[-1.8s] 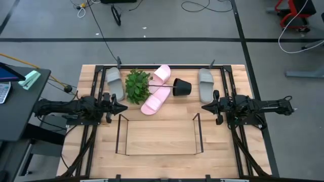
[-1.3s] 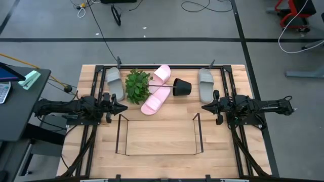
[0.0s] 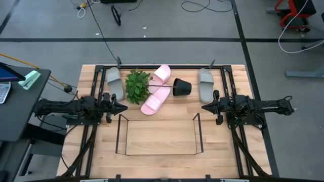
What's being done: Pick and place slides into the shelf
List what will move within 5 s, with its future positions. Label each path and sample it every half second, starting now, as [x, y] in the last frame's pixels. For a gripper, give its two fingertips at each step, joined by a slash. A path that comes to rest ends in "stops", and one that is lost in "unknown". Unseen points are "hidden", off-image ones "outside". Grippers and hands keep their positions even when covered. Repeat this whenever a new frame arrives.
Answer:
robot's left gripper: [128, 108]/[128, 109] [128, 108]/[128, 109] [128, 108]/[128, 109] [128, 108]/[128, 109] [128, 108]/[128, 109] [128, 108]/[128, 109] [128, 107]/[128, 108] [127, 105]/[127, 106] [123, 90]/[123, 91] [124, 83]/[124, 84] [124, 78]/[124, 79]
robot's right gripper: [201, 108]/[201, 107] [201, 108]/[201, 107] [201, 108]/[201, 107] [201, 108]/[201, 107] [201, 108]/[201, 107] [201, 108]/[201, 107] [201, 106]/[201, 105] [202, 104]/[202, 104] [207, 99]/[207, 98] [212, 88]/[212, 88] [215, 88]/[215, 87]

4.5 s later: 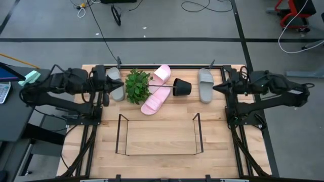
grey slide sandal: [206, 86] [206, 86] [206, 86] [206, 86] [206, 86] [206, 86] [206, 86] [206, 86] [206, 84] [206, 77] [199, 81]
robot's left gripper: [124, 83]/[124, 84] [124, 78]/[124, 79] [125, 82]/[125, 83] [121, 75]/[121, 76] [117, 80]/[117, 81] stops
robot's right gripper: [212, 88]/[212, 88] [215, 88]/[215, 87] [212, 85]/[213, 83] [202, 83]/[203, 81] [202, 87]/[204, 81] [207, 86]/[209, 78] [207, 86]/[210, 78] [207, 84]/[210, 77] [208, 80]/[208, 79] [210, 71]/[210, 71] [203, 74]/[203, 74]

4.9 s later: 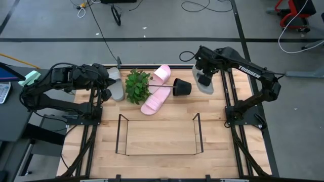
grey slide sandal: [202, 77] [189, 98] [179, 112] [178, 119] [181, 126] [183, 132] [184, 134] [184, 135] stops
robot's right gripper: [206, 72]/[206, 72] [193, 92]/[194, 92] [183, 103]/[183, 103] [181, 108]/[181, 107] [184, 114]/[185, 114] [188, 121]/[188, 120] [189, 124]/[189, 123] [189, 123]/[190, 123] [189, 125]/[189, 125] [189, 125]/[189, 124] [187, 128]/[187, 126]

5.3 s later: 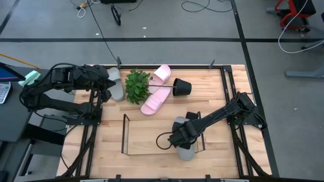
robot's right gripper: [186, 132]/[187, 129] [186, 131]/[187, 128] [189, 125]/[189, 124] [189, 122]/[189, 122] [189, 121]/[189, 121] [187, 125]/[187, 125] [187, 133]/[188, 128] [188, 135]/[190, 128] [190, 129]/[192, 124] [191, 129]/[192, 125] [191, 132]/[193, 125]

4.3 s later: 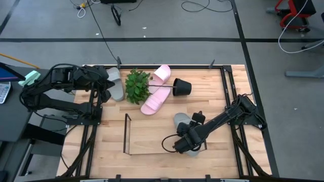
robot's left gripper: [114, 84]/[115, 85] [114, 84]/[115, 85] [114, 84]/[115, 85] [113, 86]/[114, 87] [112, 87]/[113, 89] [116, 93]/[116, 95] [115, 79]/[116, 79] [116, 71]/[118, 73] [115, 74]/[116, 76] [115, 78]/[116, 80] [110, 80]/[111, 81]
robot's right gripper: [191, 128]/[192, 124] [191, 130]/[193, 125] [190, 134]/[192, 125] [191, 137]/[193, 128] [191, 140]/[193, 130] [185, 139]/[187, 129] [182, 135]/[184, 126] [181, 134]/[183, 125] [180, 132]/[183, 123] stops

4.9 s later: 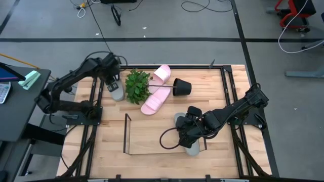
robot's left gripper: [111, 79]/[112, 80] [109, 85]/[110, 88] [114, 81]/[115, 84] [116, 78]/[119, 83] [113, 82]/[117, 89] [113, 79]/[116, 85] [113, 80]/[116, 86] [113, 81]/[116, 87] [114, 76]/[116, 82] stops

